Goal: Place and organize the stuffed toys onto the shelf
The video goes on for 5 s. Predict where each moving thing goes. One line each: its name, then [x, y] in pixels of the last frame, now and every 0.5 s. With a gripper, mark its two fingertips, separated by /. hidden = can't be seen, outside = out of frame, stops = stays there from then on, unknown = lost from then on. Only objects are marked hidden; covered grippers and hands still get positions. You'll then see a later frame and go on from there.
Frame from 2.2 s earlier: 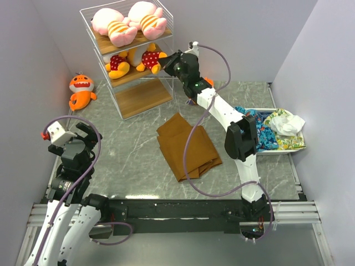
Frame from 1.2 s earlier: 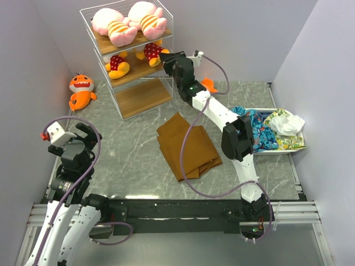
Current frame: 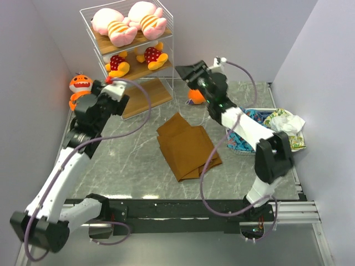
robot's left gripper: [106, 87]/[123, 96] [119, 69]/[131, 83] [119, 64]/[127, 78] [122, 57]/[128, 68] [129, 62]/[134, 72] [131, 60]/[137, 71] [117, 75]/[134, 85] [84, 105]/[98, 92] [77, 103]/[83, 88] [77, 101]/[87, 90] [82, 99]/[88, 95]
robot's right gripper: [176, 67]/[181, 73] [193, 77]/[201, 79] [202, 76]/[211, 77] [205, 76]/[214, 76] [206, 77]/[216, 77] [207, 80]/[217, 80] [210, 85]/[220, 85] [217, 91]/[227, 93] stops

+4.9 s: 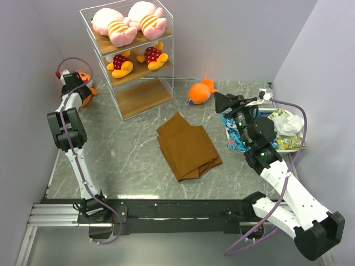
orange shark plush: [82, 89] [85, 94] [89, 106] [104, 123] [122, 133] [131, 127] [137, 107] [139, 104] [138, 103] [139, 102] [140, 100]
robot's left gripper: [80, 99]/[88, 93] [87, 100]/[87, 100] [93, 112]/[93, 112] [108, 130]/[108, 130] [125, 142]/[125, 142] [134, 135]/[134, 135] [141, 114]/[141, 114] [140, 114]/[145, 109] [143, 118]/[154, 115] [143, 114]/[152, 117] [145, 115]/[146, 115]
robot's right gripper: [216, 92]/[227, 94] [222, 91]/[233, 92] [224, 93]/[235, 95] [212, 105]/[221, 108] [197, 118]/[206, 120] [191, 120]/[201, 122] [194, 118]/[204, 119] [197, 116]/[207, 117] [198, 116]/[208, 117] stops

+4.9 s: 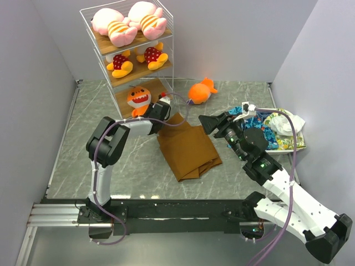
orange shark plush: [140, 102] [141, 96] [131, 97] stops
orange shark plush: [201, 92] [201, 92] [201, 92] [201, 92] [201, 92] [201, 92] [201, 92] [201, 93] [179, 114] [163, 135] [160, 139]
robot's left gripper: [144, 116]/[148, 118] [144, 102]/[144, 102] [135, 104]/[135, 104] [135, 104]/[143, 106] [147, 104]/[162, 106] [150, 112]/[166, 118] [141, 112]/[159, 118] [139, 110]/[157, 116] [137, 101]/[155, 107] [132, 106]/[149, 114] [149, 130]/[155, 136]
robot's right gripper: [200, 115]/[210, 116] [200, 115]/[211, 116] [201, 115]/[212, 115] [201, 115]/[212, 115] [205, 102]/[217, 105] [200, 92]/[212, 97] [199, 92]/[206, 97] [205, 94]/[205, 94] [193, 107]/[193, 107] [182, 143]/[182, 143] [182, 143]/[182, 143]

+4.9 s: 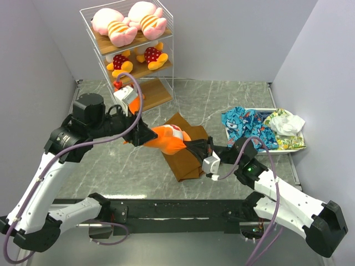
orange shark plush: [163, 139] [149, 139] [138, 139] [133, 146] [132, 151] [139, 152] [146, 153] [145, 153] [145, 149] [144, 113] [149, 100]
robot's left gripper: [147, 126]/[157, 135] [149, 138]/[149, 138] [130, 138]/[130, 138] [123, 148]/[123, 148] [130, 156]/[135, 153] [133, 160]/[144, 156] [138, 165]/[148, 163] [145, 167]/[156, 167] [147, 165]/[147, 165] [149, 129]/[149, 129] [158, 114]/[158, 114]
robot's right gripper: [182, 143]/[182, 143] [179, 146]/[181, 135] [175, 137]/[181, 120] [171, 118]/[178, 112] [176, 119]/[185, 116] [182, 119]/[192, 116] [183, 118]/[194, 116] [186, 119]/[197, 116] [192, 118]/[204, 116] [197, 116]/[209, 114] [206, 113]/[218, 112]

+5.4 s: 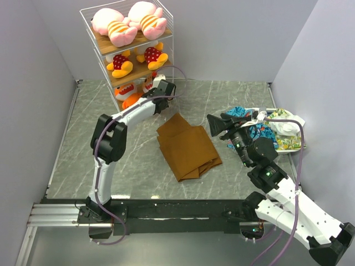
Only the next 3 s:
robot's left gripper: [158, 105]/[158, 105] [157, 102]/[157, 102] [155, 102]/[161, 101] [156, 101]/[166, 100] [153, 106]/[168, 111] [131, 123]/[146, 133] [135, 124]/[149, 134]
robot's right gripper: [209, 114]/[221, 113] [215, 112]/[227, 111] [221, 113]/[233, 113] [218, 115]/[231, 115] [215, 120]/[231, 120] [215, 122]/[231, 123] [211, 124]/[228, 124]

